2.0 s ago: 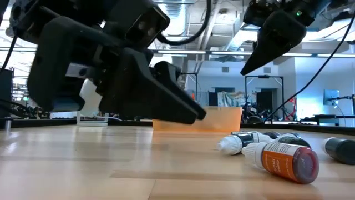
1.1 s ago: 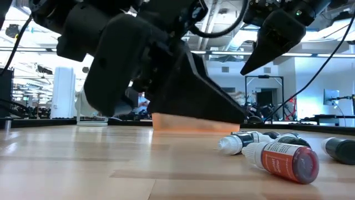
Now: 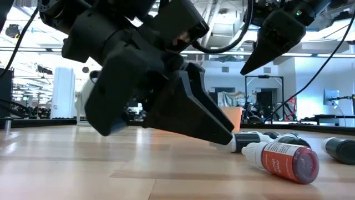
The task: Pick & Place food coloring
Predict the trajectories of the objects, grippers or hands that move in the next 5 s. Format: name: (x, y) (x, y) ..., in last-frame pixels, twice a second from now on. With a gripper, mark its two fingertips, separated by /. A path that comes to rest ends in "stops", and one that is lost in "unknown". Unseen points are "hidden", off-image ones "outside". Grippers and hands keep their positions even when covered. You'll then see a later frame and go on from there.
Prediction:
dark blue food coloring bottle with white cap: (236, 142) (243, 141) (241, 142) (243, 143) (241, 143) (238, 143) (238, 143) (224, 135) (207, 125) (190, 116) (188, 97)
robot's left gripper: (234, 129)/(232, 139) (234, 129)/(232, 139) (243, 122)/(240, 130) (263, 152)/(260, 165) (246, 166)/(243, 178) (232, 169)/(228, 178) (232, 171)/(229, 177) (232, 171)/(230, 177) (226, 147)/(224, 152) (200, 120)/(198, 126) (189, 72)/(190, 77)

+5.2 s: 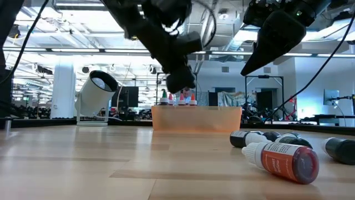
robot's left gripper: (193, 83)/(194, 87) (197, 90)/(199, 91) (197, 87)/(202, 89) (200, 49)/(193, 42) (151, 30)/(117, 16) (150, 26)/(123, 15) (139, 30)/(130, 28) (138, 38)/(130, 38) (137, 45)/(129, 46) (135, 48)/(128, 50) (135, 49)/(128, 51)
robot's right gripper: (243, 74)/(242, 75) (243, 74)/(242, 75) (244, 74)/(242, 75) (269, 81)/(259, 84) (282, 55)/(266, 63) (299, 53)/(277, 63) (285, 93)/(265, 97) (291, 103)/(269, 106) (299, 133)/(276, 132) (300, 146)/(286, 145) (298, 149)/(287, 148)

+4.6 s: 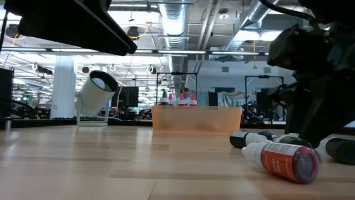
dark food coloring bottle with white cap: (293, 139) (292, 139) (285, 132) (278, 124) (262, 115) (241, 105) (219, 95) hidden hidden hidden hidden
dark purple food coloring bottle: (264, 137) (264, 137) (261, 137) (258, 137) stops
robot's left gripper: (135, 48)/(128, 50) (135, 50)/(127, 53) (134, 51)/(127, 54) (135, 52)/(128, 55) (135, 55)/(129, 59) (149, 65)/(147, 70) (157, 75)/(158, 81) (158, 80)/(159, 86) stops
robot's right gripper: (301, 149)/(288, 147) (296, 149)/(288, 148) (292, 148)/(285, 146) (288, 141)/(281, 139) (272, 119)/(267, 117) (237, 93)/(234, 90) (213, 96)/(213, 94) (208, 100)/(208, 98) (204, 98)/(205, 97) stops

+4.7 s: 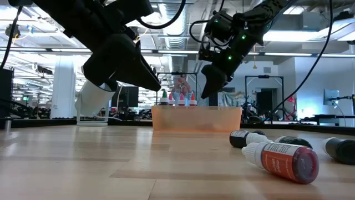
orange-labeled sunset yellow bottle: (283, 161) (283, 161) (283, 161) (283, 161) (283, 161) (283, 161) (279, 159) (276, 157) (265, 145) (241, 125) (207, 97)
robot's left gripper: (158, 82)/(160, 89) (159, 87)/(159, 93) (187, 59)/(186, 63) (203, 5)/outside (255, 57)/(240, 54) (328, 113)/(316, 114) (302, 154)/(286, 163) (297, 157)/(289, 163) (293, 159)/(288, 164) (261, 128)/(257, 131) (215, 91)/(213, 95)
robot's right gripper: (202, 98)/(204, 97) (214, 93)/(215, 91) (259, 71)/(255, 74) (279, 48)/(273, 51) (291, 37)/(284, 41) (292, 39)/(285, 43) stops

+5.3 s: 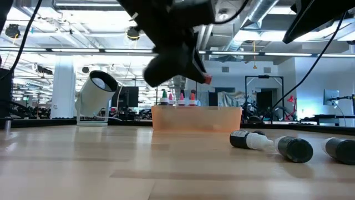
orange-labeled sunset yellow bottle: (199, 76) (194, 90) (191, 93) hidden hidden hidden hidden hidden hidden hidden hidden
dark green food coloring bottle with white cap: (341, 151) (341, 151) (341, 151) (341, 151) (341, 151) (341, 151) (341, 151) (341, 151) (340, 150) (336, 149) (331, 147)
robot's left gripper: (205, 76)/(205, 81) (201, 88)/(201, 91) (195, 92)/(197, 95) (195, 91)/(197, 96) (194, 81)/(196, 86) (153, 76)/(151, 79) (149, 69)/(145, 70) (124, 58)/(121, 65) (114, 88)/(112, 95) (116, 87)/(115, 93) (116, 87)/(115, 93)
robot's right gripper: (292, 40)/(286, 43) (290, 39)/(284, 43) (290, 39)/(283, 42) (290, 39)/(283, 42) (282, 45)/(276, 48) (321, 65)/(302, 72) outside/(333, 109) outside/(318, 124) outside/(322, 126) (352, 161)/(308, 157) (343, 168)/(317, 165)

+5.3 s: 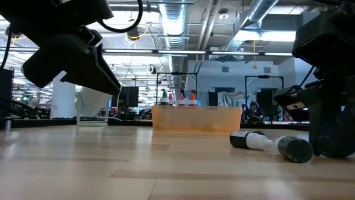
dark green food coloring bottle with white cap: (327, 146) (273, 102) (226, 73) (217, 97) hidden hidden hidden hidden hidden hidden hidden
black-labeled food coloring bottle with white cap: (251, 140) (251, 140) (251, 140) (251, 140) (251, 140) (251, 140) (245, 140) (236, 140) (228, 139) (225, 139) (224, 139)
robot's left gripper: (119, 87)/(118, 93) (123, 86)/(122, 92) (136, 83)/(137, 88) (145, 81)/(148, 86) (146, 81)/(148, 86) (170, 71)/(170, 72) (206, 96)/(201, 98) (259, 109)/(257, 113) (258, 136)/(257, 144) (247, 145)/(247, 153) (230, 159)/(231, 164)
robot's right gripper: (334, 163)/(318, 161) (287, 105)/(279, 105) (213, 72)/(214, 72) (209, 103)/(210, 102) (208, 101)/(211, 101) (219, 69)/(219, 71) (244, 46)/(238, 51) (251, 54)/(246, 58) (253, 57)/(248, 61) stops

